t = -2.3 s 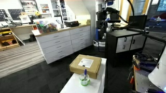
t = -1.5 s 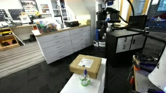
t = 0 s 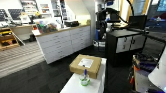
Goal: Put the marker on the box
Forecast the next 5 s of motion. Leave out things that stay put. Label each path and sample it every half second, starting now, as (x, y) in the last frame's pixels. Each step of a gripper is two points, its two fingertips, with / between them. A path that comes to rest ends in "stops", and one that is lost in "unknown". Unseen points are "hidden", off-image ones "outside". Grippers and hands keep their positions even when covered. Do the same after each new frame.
gripper: (105, 33)/(100, 34) (103, 36)/(99, 38) (100, 40)/(98, 42) (94, 42)/(92, 45) (91, 44)/(90, 47) (87, 47)/(87, 50) (85, 48)/(86, 52) (86, 48)/(86, 52) (85, 52)/(86, 56) (85, 57)/(85, 62) (85, 60)/(85, 65)

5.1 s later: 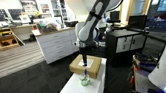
gripper: (85, 61)/(86, 66) (86, 64)/(87, 69) (87, 67)/(89, 72) (86, 68)/(87, 74) (86, 70)/(88, 75) (87, 71)/(88, 75) (86, 72)/(87, 74) (86, 71)/(86, 74) (86, 70)/(87, 74) (88, 71)/(89, 75) (88, 73)/(89, 75)

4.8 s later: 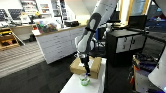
grey marker with blue cap: (86, 76) (87, 76) (87, 75) (85, 71) (83, 64) (81, 59) (83, 59) (87, 62) (88, 64) stops
gripper: (88, 72)/(89, 75) (89, 74)/(89, 75) (89, 73)/(90, 74) (88, 68)/(88, 69) (86, 61)/(86, 62) (84, 56)/(83, 58) (86, 57)/(85, 58) (90, 60)/(89, 62) (93, 62)/(92, 64) (95, 63)/(95, 68) (94, 60)/(93, 65)

